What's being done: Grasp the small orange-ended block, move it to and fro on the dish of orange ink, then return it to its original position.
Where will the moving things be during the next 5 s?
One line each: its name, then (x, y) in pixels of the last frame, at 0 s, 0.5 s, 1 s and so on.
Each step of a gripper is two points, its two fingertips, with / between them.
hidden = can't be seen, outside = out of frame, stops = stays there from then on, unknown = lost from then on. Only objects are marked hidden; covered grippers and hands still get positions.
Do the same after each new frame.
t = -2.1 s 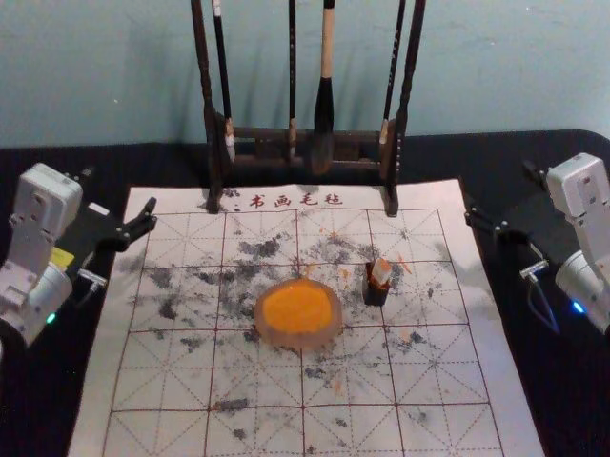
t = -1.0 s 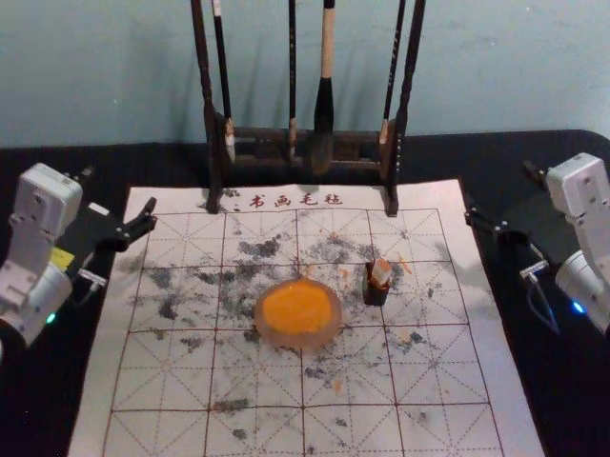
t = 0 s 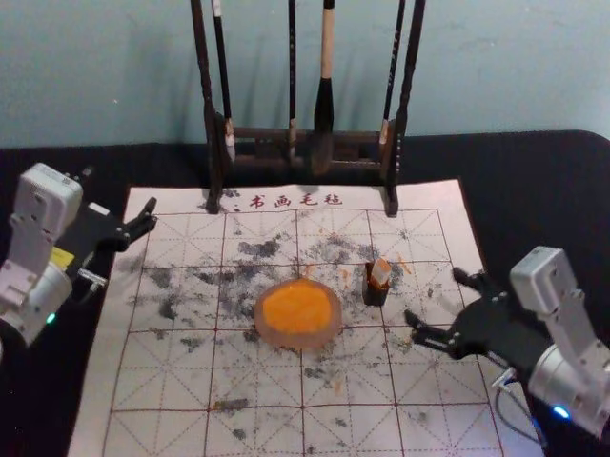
small orange-ended block: (378, 277) (378, 277) (378, 277) (378, 277) (378, 277) (379, 277) (380, 271) (379, 237) (354, 207) (313, 232) (303, 263)
robot's right gripper: (407, 311)/(452, 271) (368, 289)/(415, 253) (352, 274)/(398, 241) (352, 274)/(397, 241) (354, 272)/(393, 243) (364, 264)/(384, 250) (371, 260)/(377, 255) (378, 218)/(385, 213) (344, 173)/(350, 168) (294, 221)/(298, 215) (290, 250)/(294, 244)

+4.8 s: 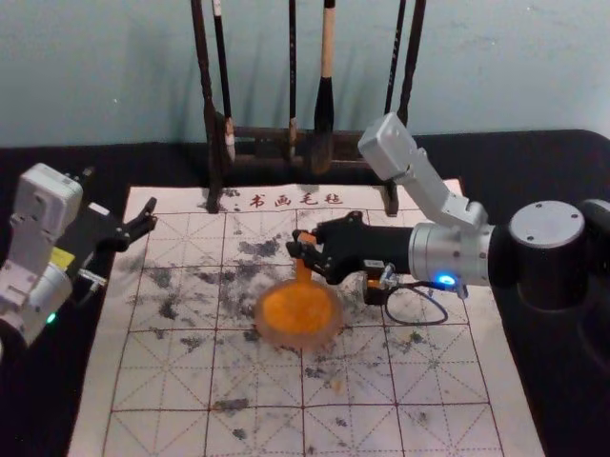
small orange-ended block: (304, 258) (302, 271) (296, 272) (302, 284) (307, 295) (309, 303) (300, 294) (291, 285) (304, 282) (310, 294) (297, 303)
robot's right gripper: (290, 242)/(294, 236) (288, 255)/(291, 249) (281, 255)/(285, 249) (287, 256)/(290, 250) (298, 270)/(301, 264) (290, 292)/(293, 285) (272, 287)/(276, 280) (271, 271)/(275, 265) (290, 263)/(294, 257) (298, 281)/(301, 274) (280, 290)/(283, 284)

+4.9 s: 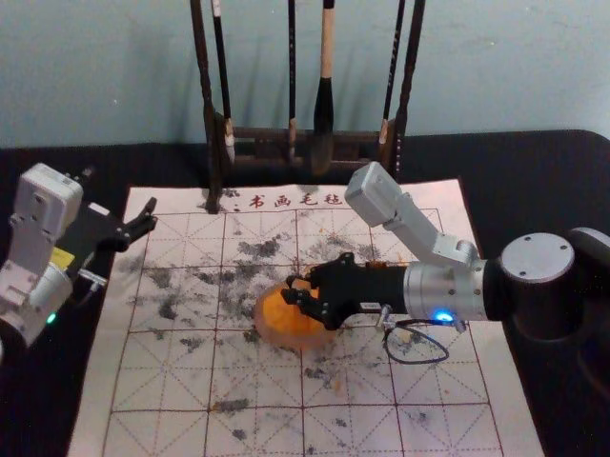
small orange-ended block: (300, 305) (285, 295) (295, 278) (308, 285) (316, 293) (302, 299) (291, 295) (294, 287) (305, 279) (315, 256) (351, 249)
robot's right gripper: (284, 291)/(287, 284) (269, 281)/(273, 274) (282, 262)/(285, 256) (300, 264)/(303, 258) (302, 278)/(306, 271) (286, 285)/(290, 278) (274, 280)/(277, 274) (281, 267)/(284, 260) (293, 263)/(296, 257) (301, 242)/(305, 236) (362, 217)/(367, 212)

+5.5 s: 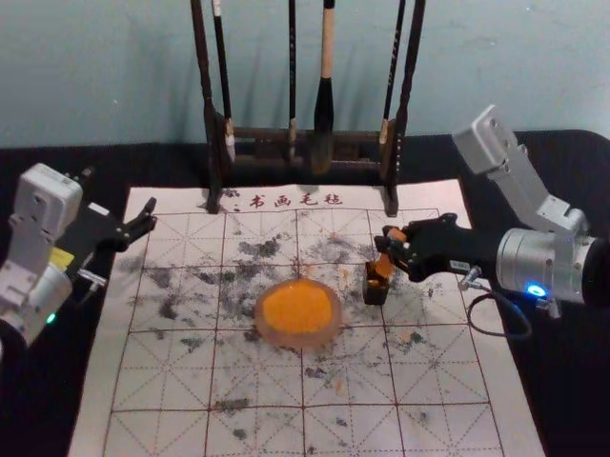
small orange-ended block: (390, 252) (385, 258) (381, 263) (379, 268) (378, 271) (378, 274) stops
robot's right gripper: (379, 237)/(384, 232) (372, 239)/(377, 234) (372, 246)/(377, 241) (363, 255)/(368, 250) (365, 257)/(369, 252) (364, 258)/(370, 250) (353, 267)/(375, 240) (346, 260)/(382, 219) (395, 192)/(449, 162) (408, 210)/(462, 183) (406, 208)/(461, 181)

